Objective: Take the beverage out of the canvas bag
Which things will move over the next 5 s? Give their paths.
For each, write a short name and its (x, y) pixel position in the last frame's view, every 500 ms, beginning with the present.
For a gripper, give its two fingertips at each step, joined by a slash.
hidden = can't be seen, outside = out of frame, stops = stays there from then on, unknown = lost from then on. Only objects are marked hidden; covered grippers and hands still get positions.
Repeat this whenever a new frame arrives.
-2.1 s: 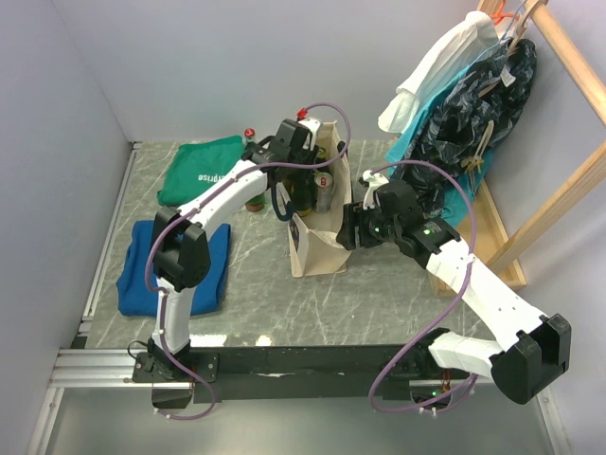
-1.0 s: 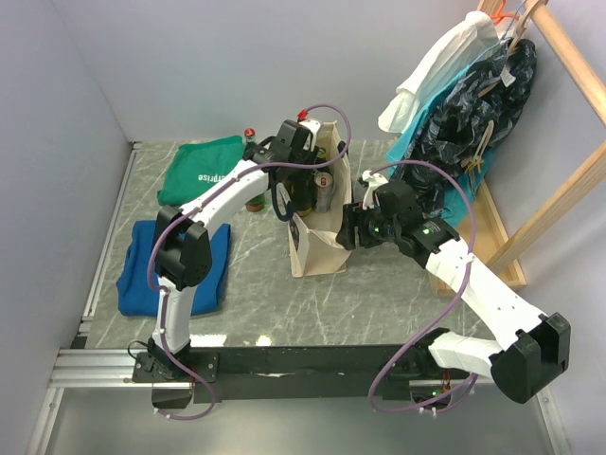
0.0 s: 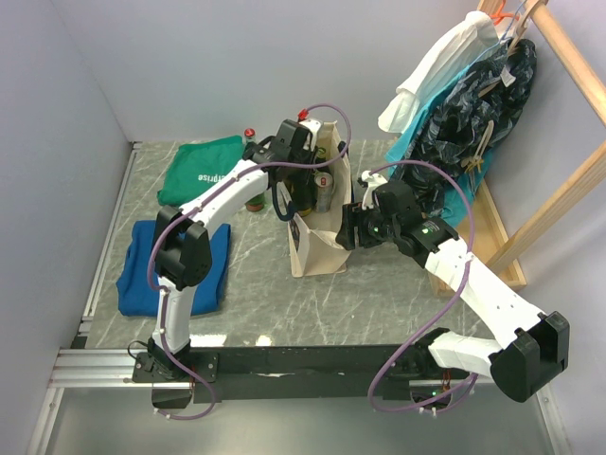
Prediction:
green glass bottle: (302, 194) (302, 194) (302, 195) (302, 195) (301, 192) (302, 187) (301, 186) (300, 182) (300, 178) (297, 174) (287, 171)
robot's left gripper: (299, 174)/(308, 177) (299, 175)/(307, 179) (298, 176)/(307, 180) (297, 176)/(306, 180) (297, 172)/(306, 175) (298, 163)/(307, 167) (298, 161)/(307, 165) (295, 155)/(305, 159) (296, 152)/(305, 156) (293, 147)/(303, 151) (280, 139)/(291, 143)

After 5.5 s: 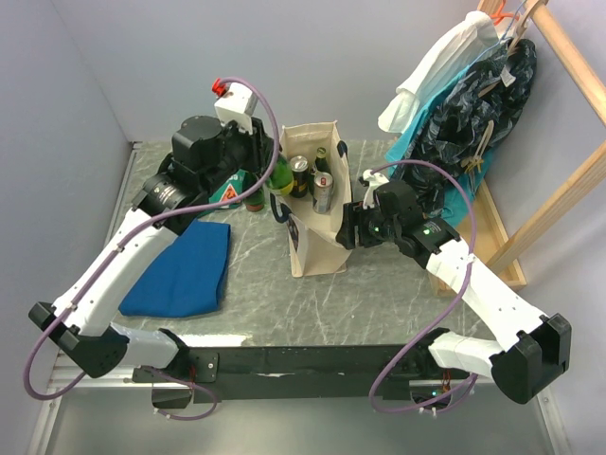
green glass bottle: (276, 169) (262, 173) (258, 180) (255, 185) (256, 189) (262, 193) (270, 199) (273, 203) stops
robot's left gripper: (262, 136)/(273, 140) (250, 135)/(262, 138) (251, 147)/(262, 149) (243, 154)/(254, 156) (248, 162)/(258, 164) (254, 166)/(264, 167) (262, 171)/(271, 173) (266, 177)/(275, 179) (266, 176)/(276, 178) stops

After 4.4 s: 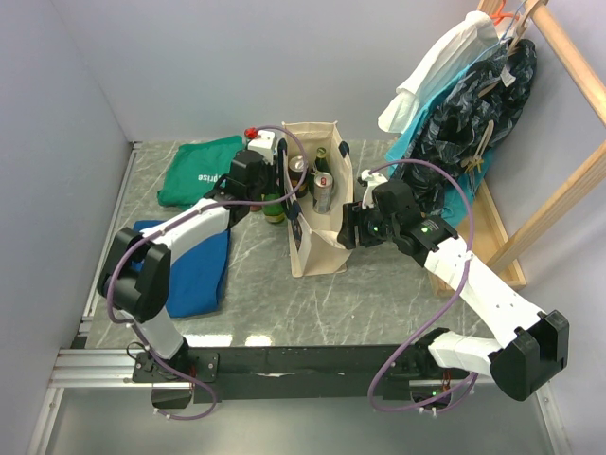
robot's left gripper: (268, 174)/(277, 175) (269, 173)/(278, 174) (267, 173)/(276, 174) (264, 168)/(277, 170) (261, 166)/(280, 169) (257, 148)/(286, 151) (277, 131)/(306, 140) (305, 153)/(330, 166) (310, 167)/(334, 180) (312, 172)/(337, 185) (313, 174)/(338, 186)

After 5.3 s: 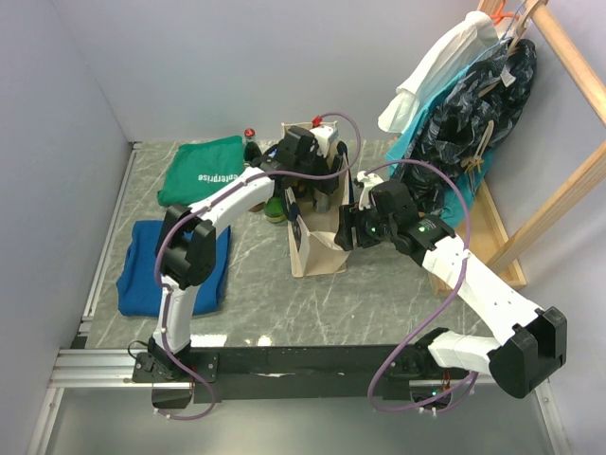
robot's right gripper: (336, 240)/(357, 234) (336, 240)/(357, 234) (336, 240)/(357, 234) (336, 240)/(358, 234) (347, 230)/(371, 224) stops

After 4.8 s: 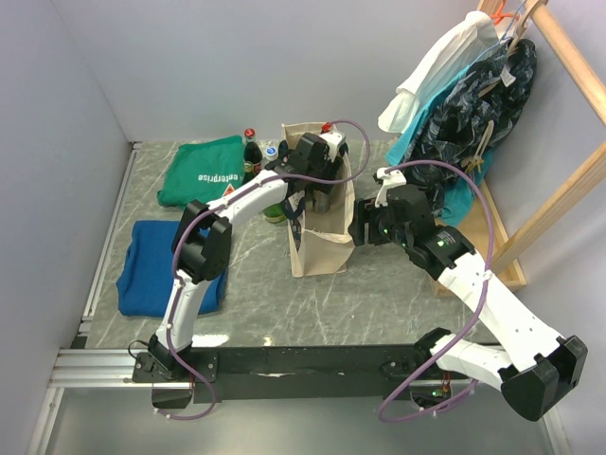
silver drink can: (322, 193) (320, 194) (319, 196) (320, 190) (320, 182) (320, 179) (320, 175) (315, 166) (309, 157) (291, 155) (277, 159)
robot's left gripper: (318, 178)/(333, 185) (317, 179)/(332, 186) (316, 180)/(330, 188) (316, 175)/(331, 184) (318, 165)/(333, 174) (317, 160)/(333, 170) (315, 151)/(331, 161) (311, 143)/(327, 154) (302, 130)/(320, 142) (279, 127)/(299, 137) (255, 134)/(277, 141)

